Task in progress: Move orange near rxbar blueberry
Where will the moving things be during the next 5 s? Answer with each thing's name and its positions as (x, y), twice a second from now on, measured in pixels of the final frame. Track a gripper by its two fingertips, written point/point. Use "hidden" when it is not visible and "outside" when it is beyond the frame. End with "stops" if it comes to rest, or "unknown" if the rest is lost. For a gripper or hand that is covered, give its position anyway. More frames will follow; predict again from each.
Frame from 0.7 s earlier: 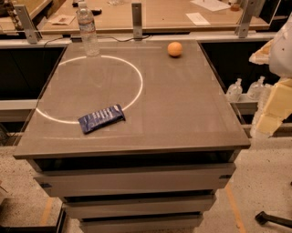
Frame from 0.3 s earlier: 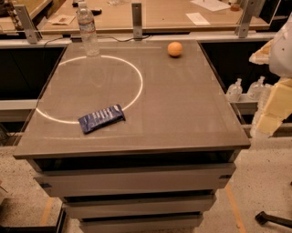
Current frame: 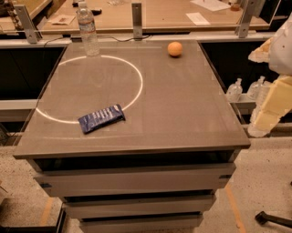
robot gripper: (255, 133)/(250, 57) (251, 126)/(248, 56) (247, 119)/(246, 54) (241, 112)/(245, 52) (231, 104)/(248, 51) (222, 97)/(250, 49) (212, 91)/(246, 51) (202, 87)/(236, 52) (193, 83)/(224, 51) (187, 75)/(220, 45) (181, 64)/(216, 39)

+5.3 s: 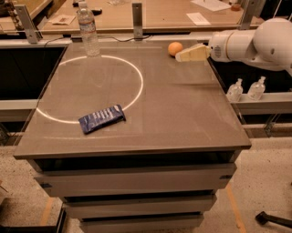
robot gripper: (177, 57)/(214, 35) (172, 57)/(206, 37) (169, 58)/(201, 39) (166, 57)/(196, 38) (163, 55)/(192, 38) (162, 54)/(187, 38) (165, 51)/(180, 41) (167, 47)/(173, 43) (169, 44)/(172, 42) (176, 41)/(178, 39) (176, 42)/(177, 40)

